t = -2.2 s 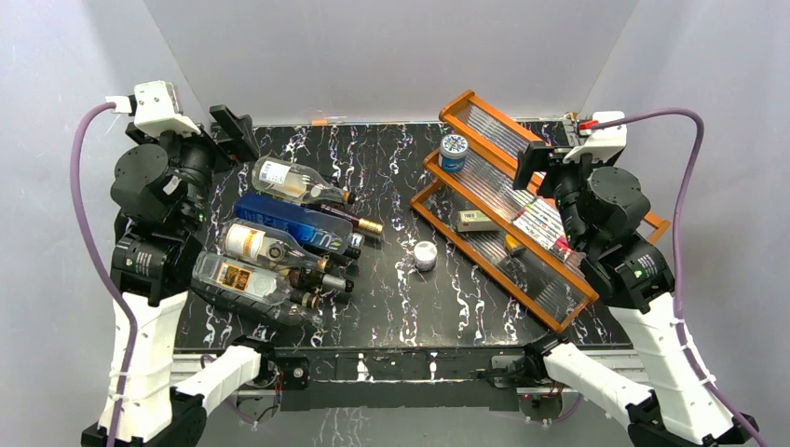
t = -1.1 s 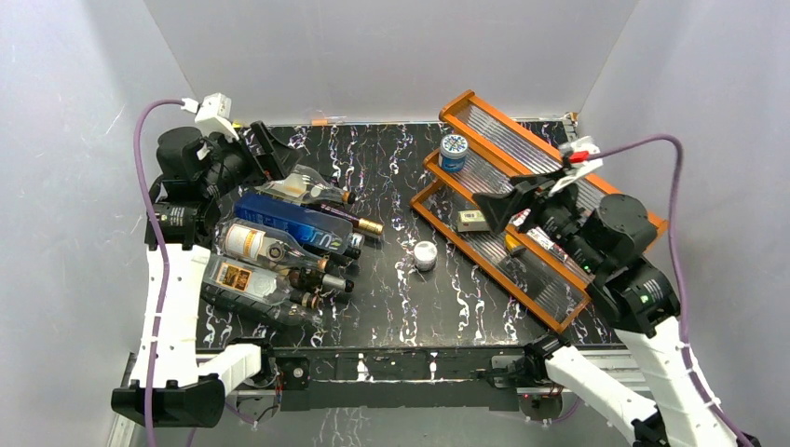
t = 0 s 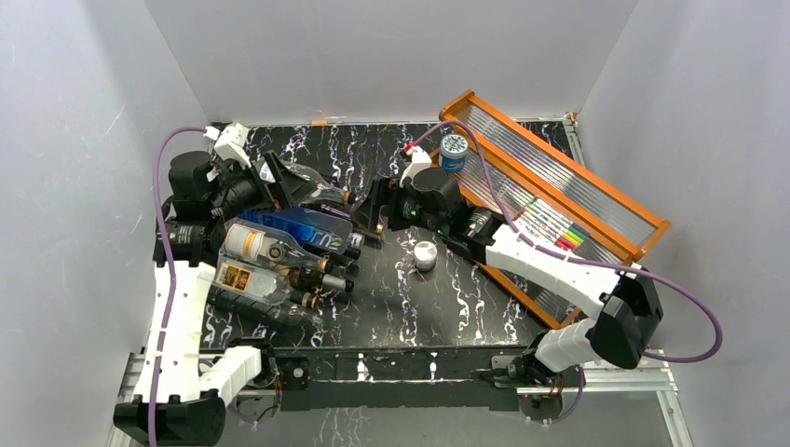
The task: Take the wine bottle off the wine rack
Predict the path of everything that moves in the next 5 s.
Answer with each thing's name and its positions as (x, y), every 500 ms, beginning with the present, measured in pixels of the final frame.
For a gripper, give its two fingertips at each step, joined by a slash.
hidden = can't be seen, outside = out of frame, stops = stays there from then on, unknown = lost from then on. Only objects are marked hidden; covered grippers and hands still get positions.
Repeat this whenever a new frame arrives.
clear bottle with black cap: (299, 183) (299, 183) (299, 183) (299, 183) (299, 183) (299, 183) (299, 182) (300, 181) (307, 178) (319, 177) (340, 179)
robot's left gripper: (288, 190)/(315, 184) (288, 198)/(316, 194) (289, 204)/(316, 200) (290, 206)/(318, 204) (290, 208)/(319, 206) (290, 208)/(319, 206) (291, 208)/(319, 206) (290, 209)/(319, 206) (288, 207)/(318, 204) (285, 202)/(315, 198) (284, 199)/(315, 194)
robot's right gripper: (353, 213)/(382, 210) (346, 201)/(374, 205) (340, 196)/(365, 203) (330, 192)/(349, 201) (328, 185)/(338, 193) (327, 186)/(335, 194) (328, 185)/(334, 191) (334, 180)/(340, 186) (342, 177)/(349, 183) (341, 164)/(352, 168) (345, 153)/(357, 153)

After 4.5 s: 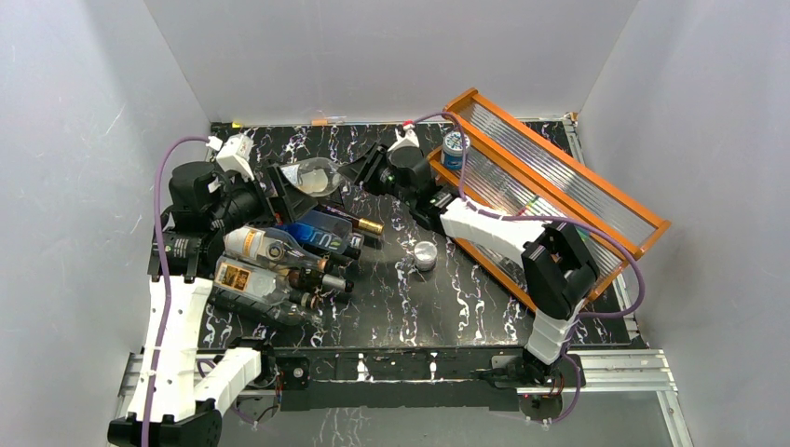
clear bottle with black cap: (317, 177) (338, 179) (359, 181) (378, 180) (391, 170) (385, 162) stops
robot's left gripper: (285, 203)/(316, 199) (284, 201)/(315, 196) (284, 197)/(315, 191) (285, 193)/(316, 187) (287, 192)/(317, 184) (293, 197)/(321, 189) (297, 202)/(324, 196) (304, 213)/(331, 209) (301, 211)/(330, 207) stops
robot's right gripper: (343, 168)/(352, 172) (343, 156)/(355, 157) (350, 152)/(363, 152) (372, 149)/(385, 148) (382, 140)/(395, 137) (383, 140)/(396, 136) (378, 137)/(390, 133) (376, 129)/(388, 126) (371, 129)/(403, 121) (383, 155)/(419, 150) (423, 255)/(452, 248)

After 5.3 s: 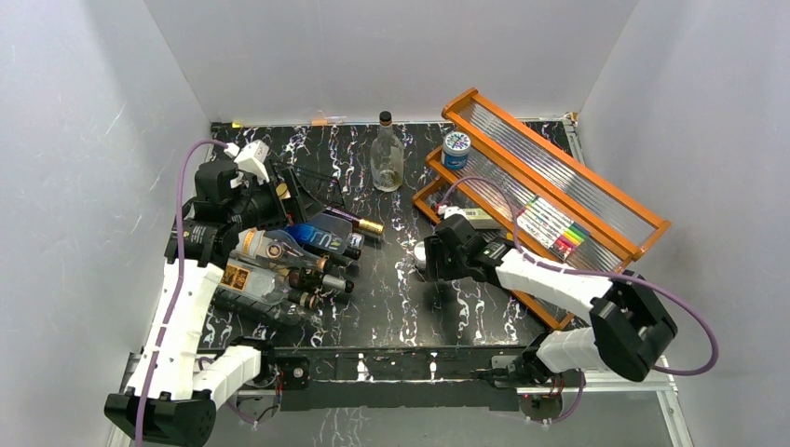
blue square bottle: (298, 223) (298, 223) (298, 223) (298, 223) (298, 223) (298, 223) (298, 223) (298, 223) (299, 221) (304, 215) (312, 205)
small silver-white jar: (425, 256) (410, 234) hidden (389, 201) hidden hidden hidden hidden hidden hidden hidden
robot's right gripper: (427, 273)/(447, 270) (407, 243)/(419, 241) (387, 218)/(406, 212) (378, 210)/(407, 204) (356, 232)/(377, 221) (334, 230)/(351, 214) (323, 244)/(339, 227) (320, 243)/(332, 231) (319, 237)/(332, 233) (324, 227)/(336, 231) (329, 217)/(340, 224)

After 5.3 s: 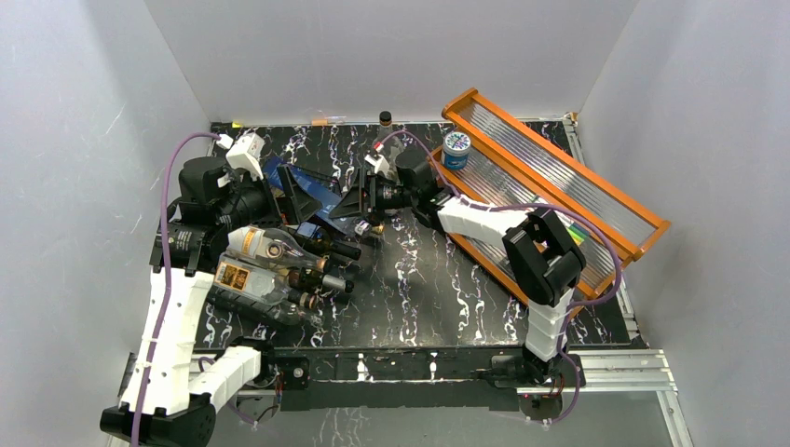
blue square bottle: (317, 199) (334, 190) (355, 183) (393, 190) (429, 213) (437, 235) (443, 250) (446, 257) (441, 261) (431, 266) (423, 264)
robot's left gripper: (289, 206)/(321, 203) (290, 202)/(322, 202) (302, 194)/(332, 200) (348, 195)/(373, 212) (392, 223)/(404, 258) (432, 244)/(429, 289) (448, 236)/(446, 279) (450, 239)/(448, 279) (454, 257)/(450, 284) (444, 253)/(449, 278) (430, 240)/(443, 260)
robot's right gripper: (330, 214)/(341, 221) (340, 206)/(349, 214) (370, 206)/(379, 216) (414, 213)/(424, 224) (441, 237)/(454, 249) (447, 253)/(463, 263) (454, 265)/(472, 273) (453, 270)/(469, 275) (455, 272)/(472, 278) (451, 242)/(474, 244) (461, 208)/(489, 211)

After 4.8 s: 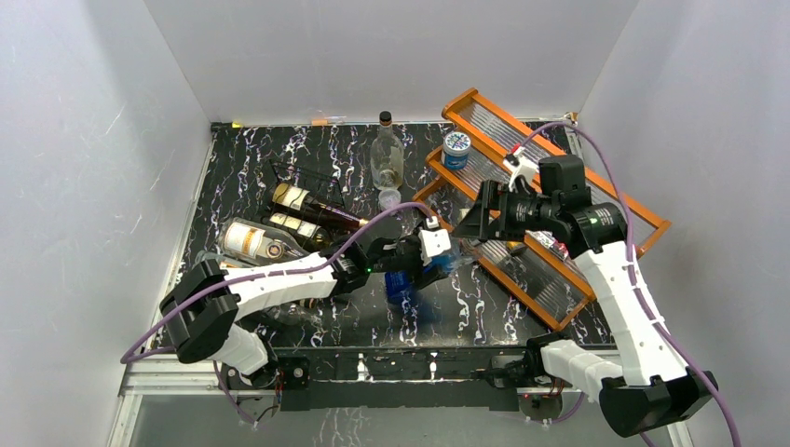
blue square bottle: (426, 269) (419, 257) (417, 258) (416, 260) (414, 262) (413, 259) (412, 248) (412, 219) (412, 193) stops
robot's left gripper: (442, 251)/(448, 275) (428, 238)/(442, 258) (426, 237)/(441, 256) (425, 239)/(439, 257) (422, 241)/(436, 259) (410, 232)/(435, 261) (350, 212)/(383, 227) (314, 201)/(352, 204) (290, 204)/(329, 202) (282, 210)/(322, 208) (282, 210)/(322, 208)
robot's right gripper: (454, 231)/(479, 234) (464, 204)/(492, 206) (451, 205)/(477, 211) (424, 229)/(449, 227) (420, 235)/(440, 232) (419, 232)/(439, 229) (415, 212)/(436, 205) (405, 194)/(427, 185) (396, 178)/(420, 168) (399, 171)/(423, 162) (400, 175)/(432, 164)

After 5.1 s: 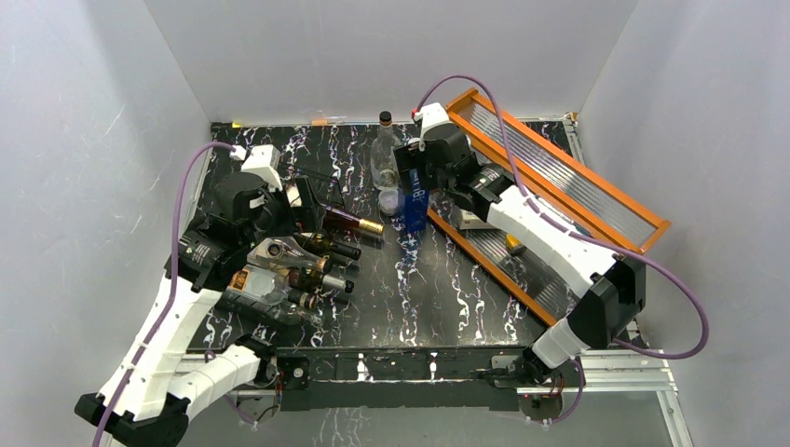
robot's left gripper: (284, 211)/(323, 208) (281, 215)/(320, 213) (266, 222)/(306, 220) (258, 226)/(298, 225) (258, 226)/(298, 226) (256, 225)/(298, 225) (255, 225)/(297, 225) (256, 224)/(298, 225) (261, 220)/(302, 220) (267, 220)/(308, 220) (269, 221)/(309, 222)
robot's right gripper: (404, 175)/(439, 164) (425, 203)/(459, 191) (359, 274)/(383, 254) (314, 273)/(338, 253) (306, 277)/(321, 260) (297, 275)/(306, 263) (298, 271)/(306, 263) (305, 265)/(314, 257) (312, 254)/(320, 247) (317, 258)/(324, 253) (313, 272)/(320, 269)

